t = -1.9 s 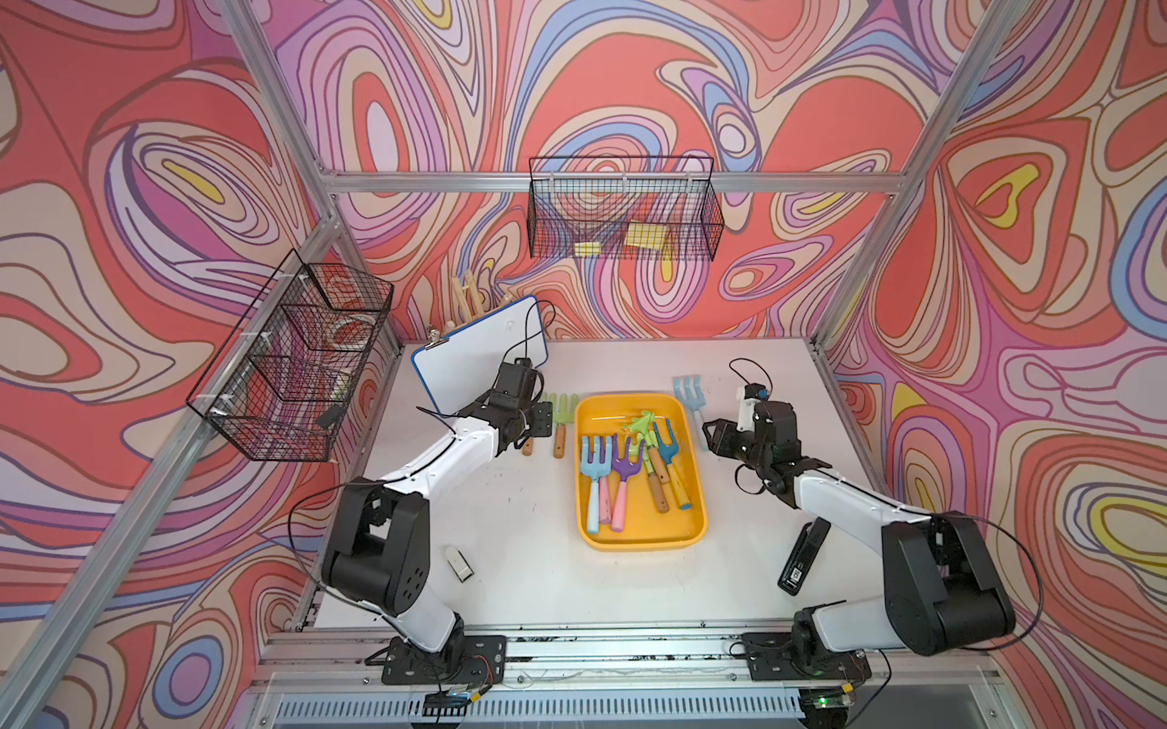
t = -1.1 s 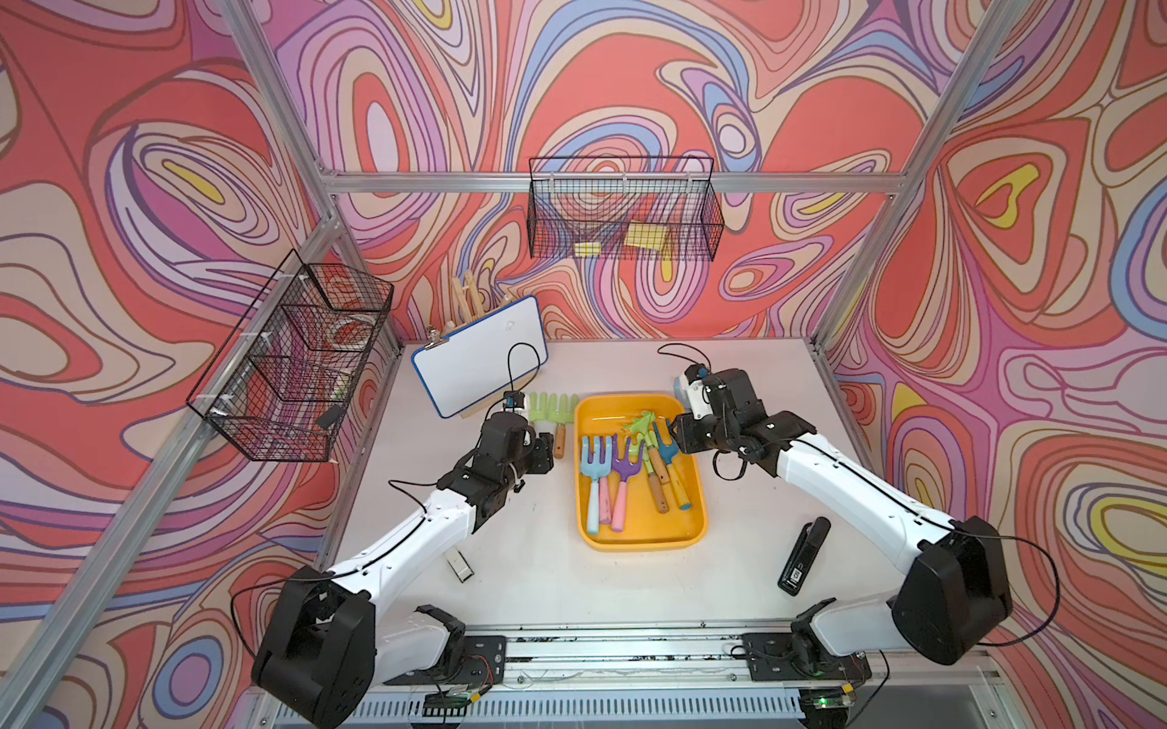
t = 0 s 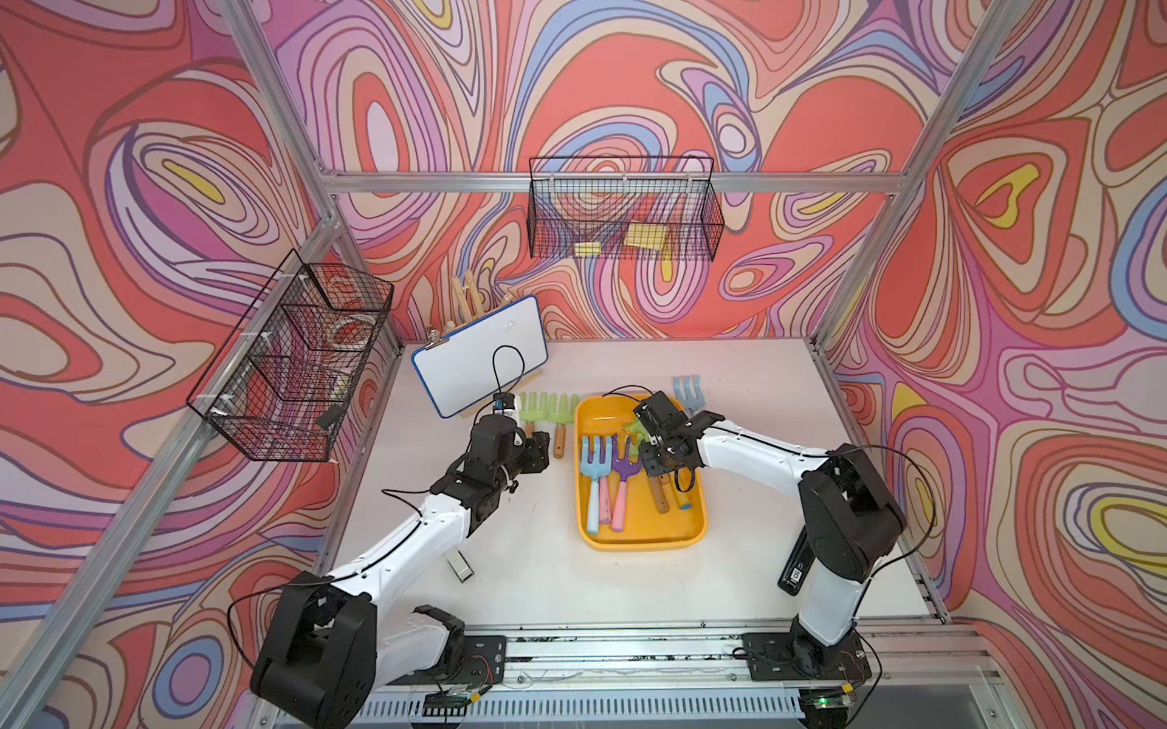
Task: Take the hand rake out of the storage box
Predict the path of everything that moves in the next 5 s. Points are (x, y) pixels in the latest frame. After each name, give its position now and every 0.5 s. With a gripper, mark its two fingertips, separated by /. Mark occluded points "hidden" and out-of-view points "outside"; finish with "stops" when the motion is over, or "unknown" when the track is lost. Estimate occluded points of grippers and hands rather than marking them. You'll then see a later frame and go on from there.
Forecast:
green rake with wooden handle: (649, 447) (649, 447) (649, 447) (653, 432) (666, 416) (706, 403) (732, 403) (740, 401) (730, 395) (727, 400) (724, 406)
robot's right gripper: (650, 462)/(666, 457) (646, 460)/(660, 455) (646, 457)/(656, 453) (653, 447)/(663, 444) (664, 427)/(675, 425) (704, 411)/(716, 410) (743, 405)/(755, 405) (737, 413)/(748, 413) (730, 403)/(739, 403) (724, 407)/(734, 407) (721, 414)/(731, 414)

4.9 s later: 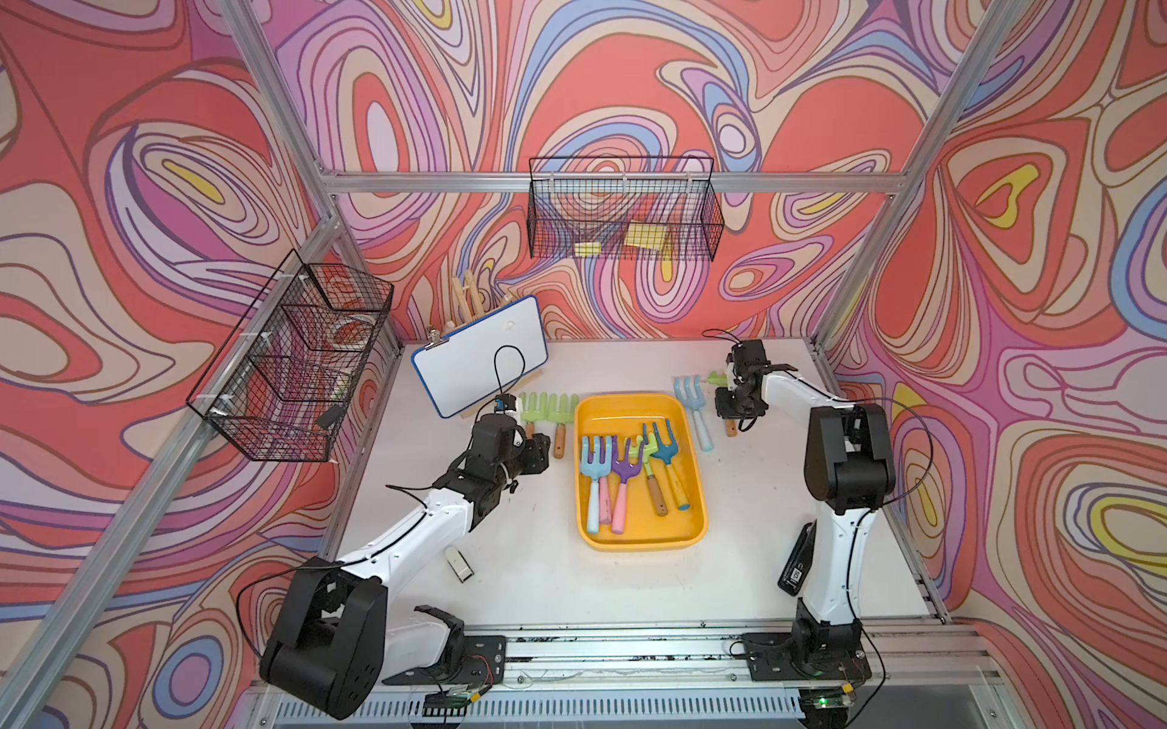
robot's right gripper: (722, 412)/(732, 412) (720, 419)/(730, 419) (719, 423)/(732, 424) (719, 410)/(742, 412) (714, 422)/(734, 426) (678, 436)/(694, 436) (651, 461)/(669, 459) (646, 484)/(663, 481) (645, 496)/(661, 492) (648, 489)/(658, 487) (654, 476)/(665, 473)

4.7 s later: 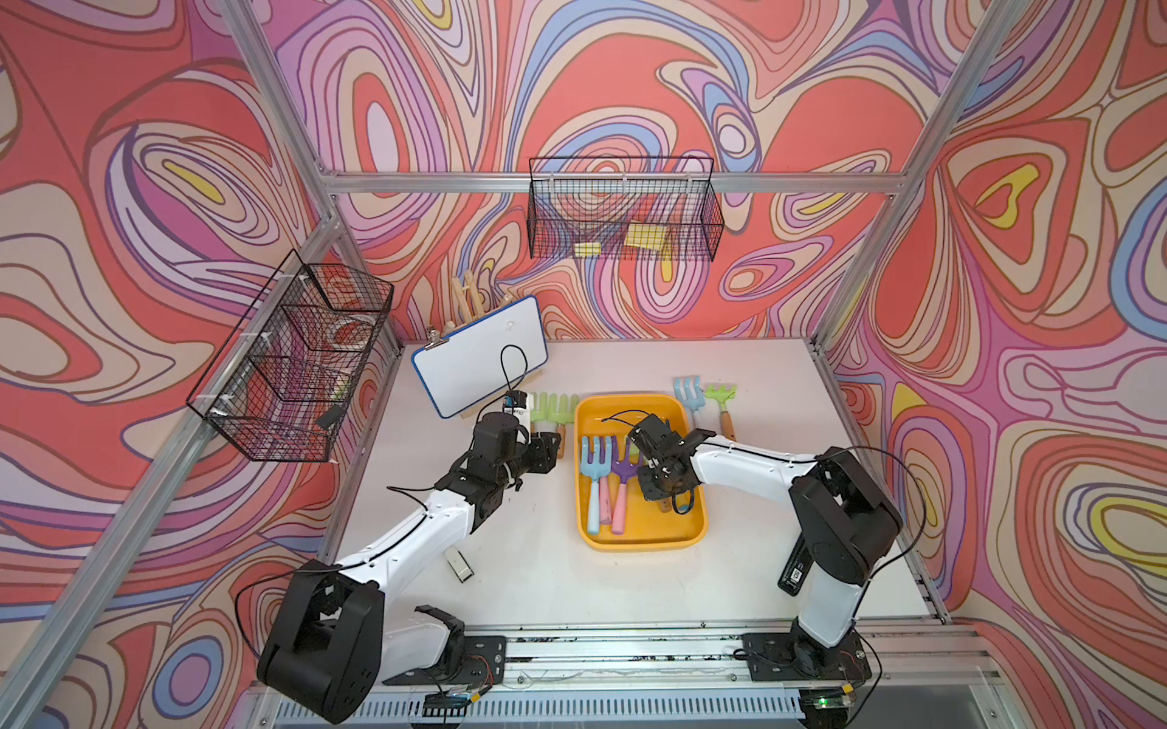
green rake with wooden handle: (649, 472) (649, 454) (660, 430) (678, 426) (723, 427) (753, 418) (771, 395) (766, 391) (760, 396) (754, 404) (753, 407)
robot's right gripper: (651, 488)/(662, 485) (656, 467)/(667, 463) (662, 448)/(674, 445) (676, 444)/(688, 441) (724, 449)/(737, 448) (746, 436)/(759, 436) (770, 414)/(782, 415) (766, 408)/(777, 409) (756, 415)/(767, 415) stops

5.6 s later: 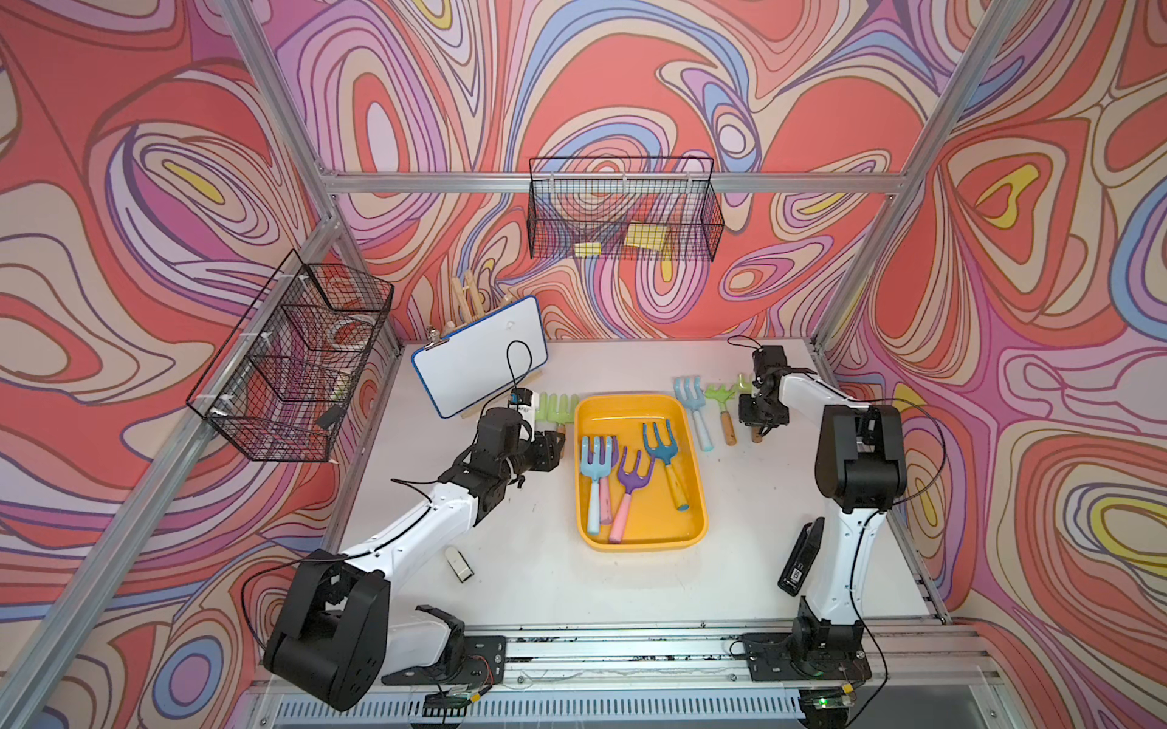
robot's left gripper: (544, 436)/(565, 437) (544, 436)/(565, 437) (544, 436)/(565, 437) (544, 436)/(566, 436) (550, 435)/(571, 436) (590, 461)/(608, 464) (597, 479)/(614, 482) (589, 486)/(611, 490) (595, 489)/(611, 492) (602, 489)/(616, 492) (607, 491)/(616, 493)
robot's right gripper: (750, 422)/(760, 422) (748, 425)/(762, 426) (746, 426)/(773, 430) (708, 432)/(741, 435) stops

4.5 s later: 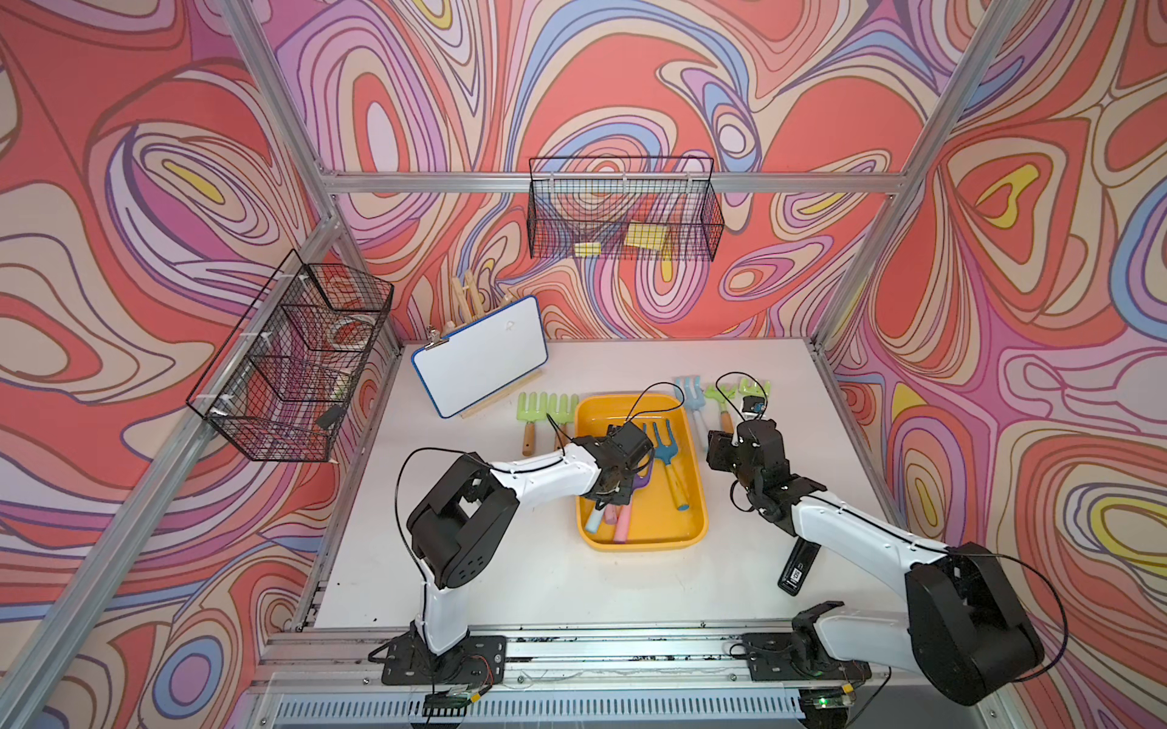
light blue hand fork: (609, 487) (611, 488) (609, 487) (596, 467) (553, 477) (510, 484) (493, 469) (493, 452) stops
robot's left gripper: (602, 489)/(616, 492) (607, 491)/(616, 493) (608, 487)/(617, 489) (595, 458)/(605, 461) (548, 473)/(558, 475) (503, 485)/(513, 486) (489, 468)/(499, 468) (494, 449)/(503, 449) (490, 448)/(499, 447) (492, 452)/(502, 452) (487, 456)/(502, 456)

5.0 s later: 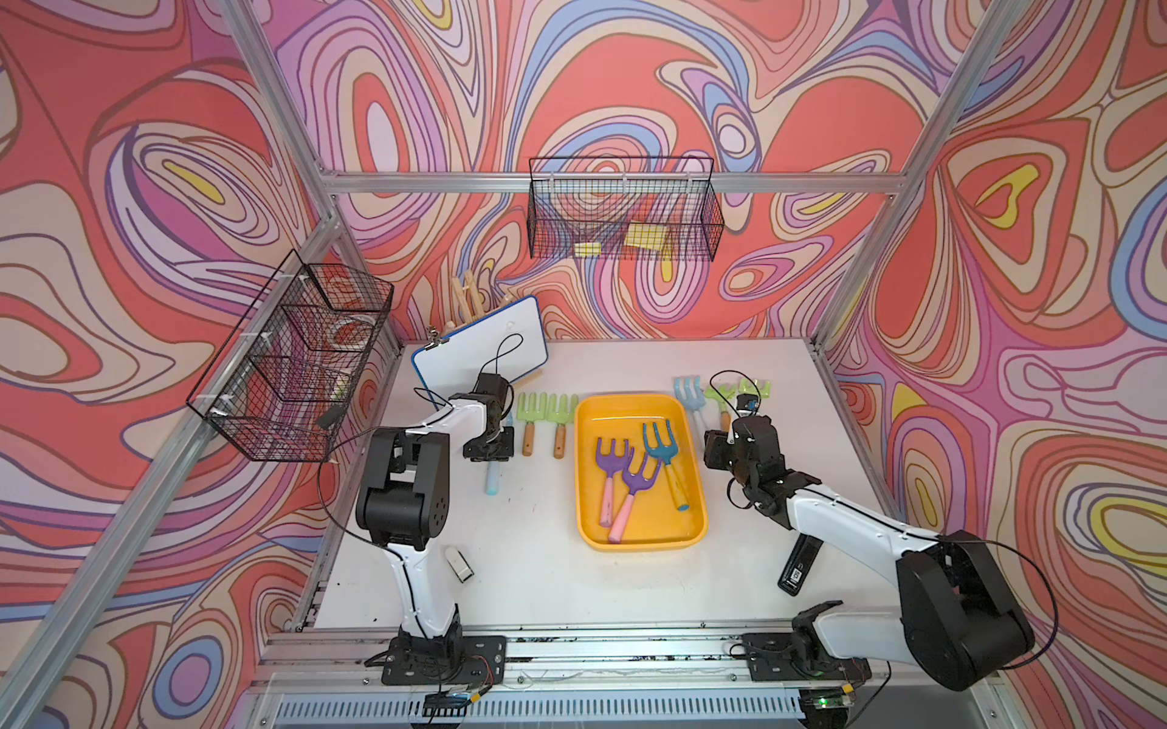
robot's left gripper: (487, 456)/(502, 456) (479, 448)/(512, 449) (511, 455)/(539, 458) (522, 462)/(550, 463) stops
robot's right gripper: (705, 434)/(726, 436) (698, 434)/(729, 437) (696, 435)/(724, 437) (670, 421)/(694, 420) (613, 462)/(636, 457) (604, 479)/(627, 475) (600, 492)/(620, 488) (593, 487)/(613, 484) (597, 484)/(609, 483) (609, 468)/(621, 467) (602, 477)/(624, 474)

